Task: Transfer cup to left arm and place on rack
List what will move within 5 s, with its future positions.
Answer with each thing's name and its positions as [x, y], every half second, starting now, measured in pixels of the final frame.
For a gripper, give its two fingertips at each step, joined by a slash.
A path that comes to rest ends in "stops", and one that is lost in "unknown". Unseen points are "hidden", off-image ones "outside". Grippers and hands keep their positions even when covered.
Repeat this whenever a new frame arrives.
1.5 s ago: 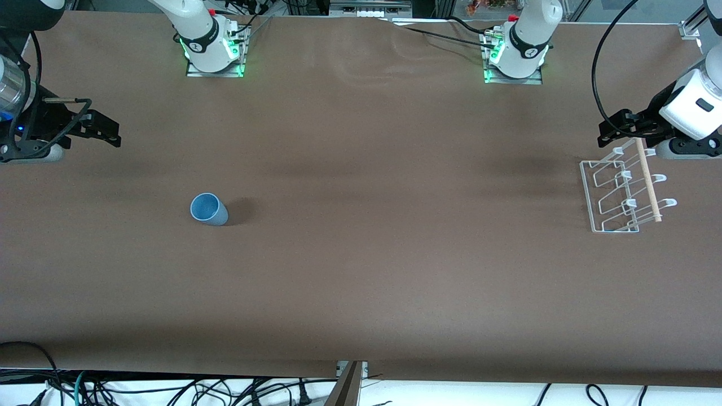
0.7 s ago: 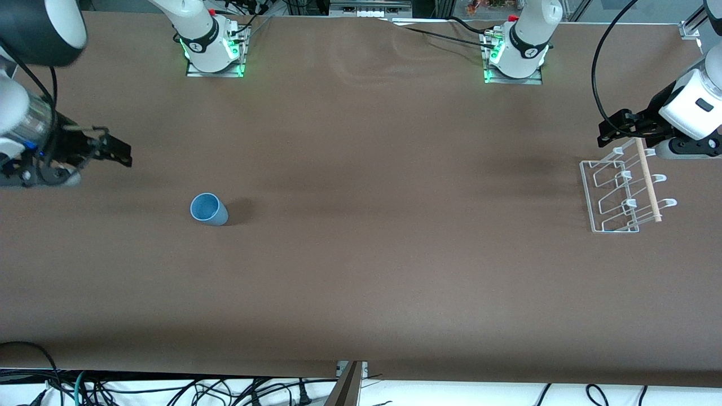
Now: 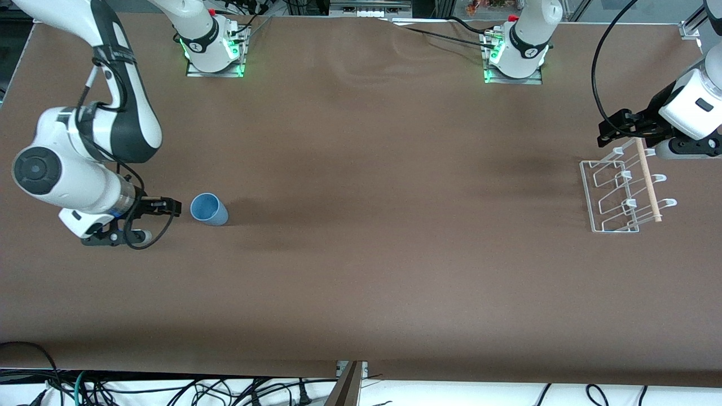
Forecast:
blue cup: [210, 210] [210, 210] [210, 210] [221, 213] [239, 217] [257, 222] [326, 217] [371, 203] [396, 186] [414, 175] [418, 174]
robot's left gripper: [599, 143]/[643, 143] [599, 143]/[643, 143] [599, 143]/[643, 143] [599, 143]/[643, 143] [599, 143]/[643, 143] [579, 137]/[623, 140] [554, 139]/[594, 147] [534, 146]/[561, 171] [501, 156]/[514, 191] [445, 158]/[451, 199] [424, 156]/[426, 197]
robot's right gripper: [140, 214]/[176, 213] [160, 212]/[193, 211] [171, 209]/[203, 208] [187, 212]/[205, 212] [202, 216]/[204, 216] [238, 224]/[240, 224] [316, 220]/[317, 220] [359, 202]/[360, 202] [390, 179]/[391, 180] [402, 175]/[403, 175] [405, 174]/[406, 175]

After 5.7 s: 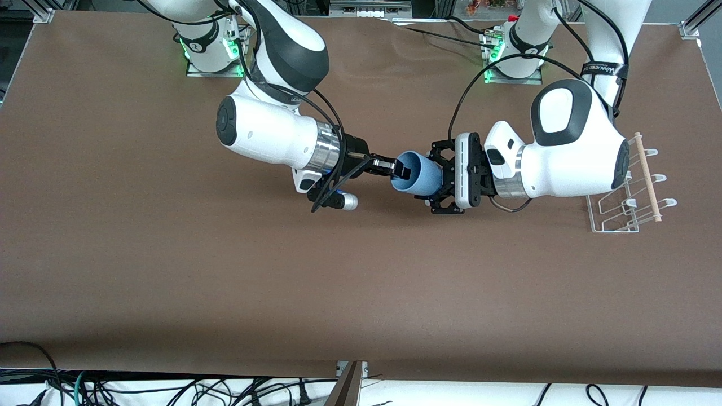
blue cup: [420, 174] [443, 170] [495, 165] [534, 165] hidden hidden hidden [636, 130] [629, 135] [620, 147] [605, 164]
robot's left gripper: [415, 164]/[415, 195] [432, 162]/[431, 194] [499, 151]/[498, 182] [556, 139]/[563, 167] [635, 120]/[653, 145] [654, 134]/[672, 159] [642, 119]/[657, 140] [638, 121]/[654, 140] [630, 127]/[645, 145] [629, 134]/[644, 154] [628, 135]/[647, 158]
robot's right gripper: [405, 174]/[409, 174] [379, 180]/[402, 184] [301, 203]/[329, 207] [220, 218]/[253, 224] [146, 210]/[184, 214] [92, 181]/[136, 186] [80, 171]/[125, 176] stops

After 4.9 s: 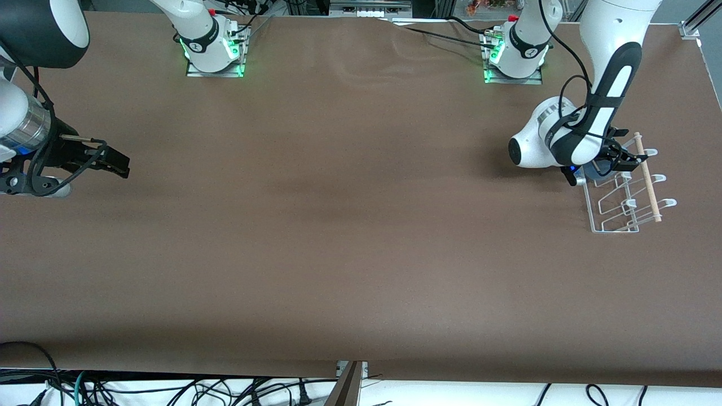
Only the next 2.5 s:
robot's left gripper: [628, 134]/[646, 157] [618, 128]/[649, 145] [594, 136]/[632, 143] [588, 154]/[629, 159] [602, 161]/[649, 168] [592, 154]/[637, 159]

